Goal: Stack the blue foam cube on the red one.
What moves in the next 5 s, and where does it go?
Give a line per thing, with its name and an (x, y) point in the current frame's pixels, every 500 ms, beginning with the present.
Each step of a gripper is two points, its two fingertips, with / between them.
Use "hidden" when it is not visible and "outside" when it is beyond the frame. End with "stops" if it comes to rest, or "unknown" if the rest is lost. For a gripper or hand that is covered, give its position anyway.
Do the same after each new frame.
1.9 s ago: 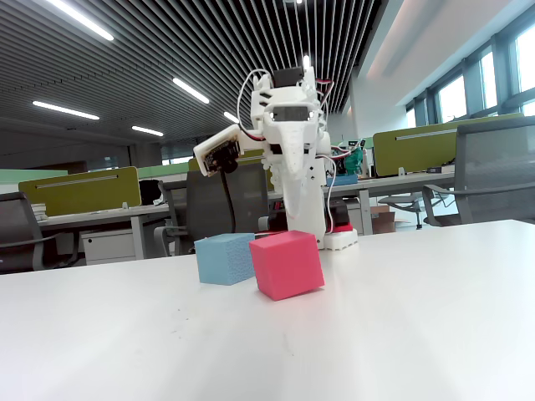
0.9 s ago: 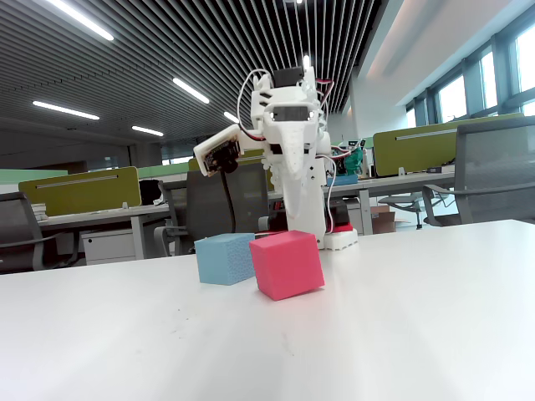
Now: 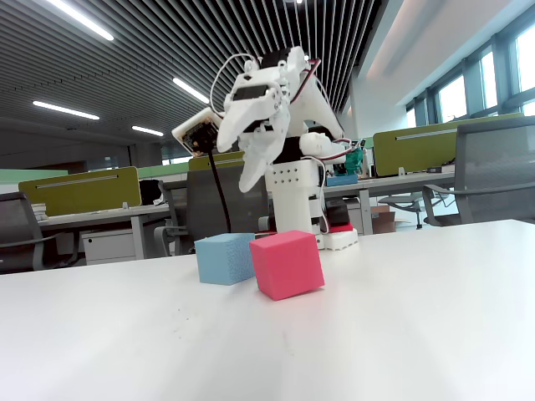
blue foam cube: (227, 258) (227, 258) (227, 258) (227, 258) (227, 258) (227, 258) (227, 258) (225, 259) (222, 245) (235, 210) (254, 171)
white robot gripper: (222, 150)/(243, 191) (224, 167)/(228, 198) (225, 184)/(212, 205) (227, 200)/(196, 211) (232, 220)/(198, 229) (235, 241)/(200, 246) (241, 253)/(205, 252) (238, 257)/(206, 254) (228, 245)/(208, 241) (235, 209)/(230, 209) (247, 168)/(256, 172)

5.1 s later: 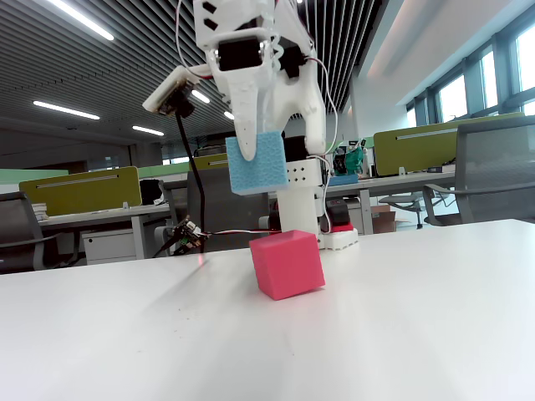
blue foam cube: (257, 163) (263, 194) (266, 209) (265, 214) stops
white robot gripper: (249, 160)/(261, 165) (256, 194)/(266, 194) (259, 206)/(268, 206) (260, 205)/(270, 206) (267, 202)/(275, 205) (278, 198)/(282, 202) (289, 195)/(290, 199) (297, 192)/(295, 203) (304, 189)/(299, 210) (310, 187)/(303, 218) (313, 186)/(304, 221)

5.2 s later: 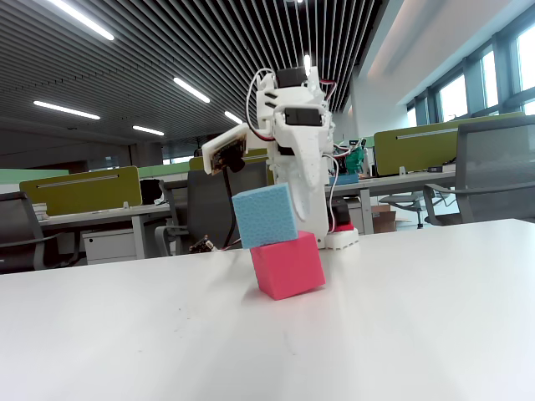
white robot gripper: (313, 186)/(304, 221) (307, 201)/(302, 220) (301, 216)/(299, 219) stops

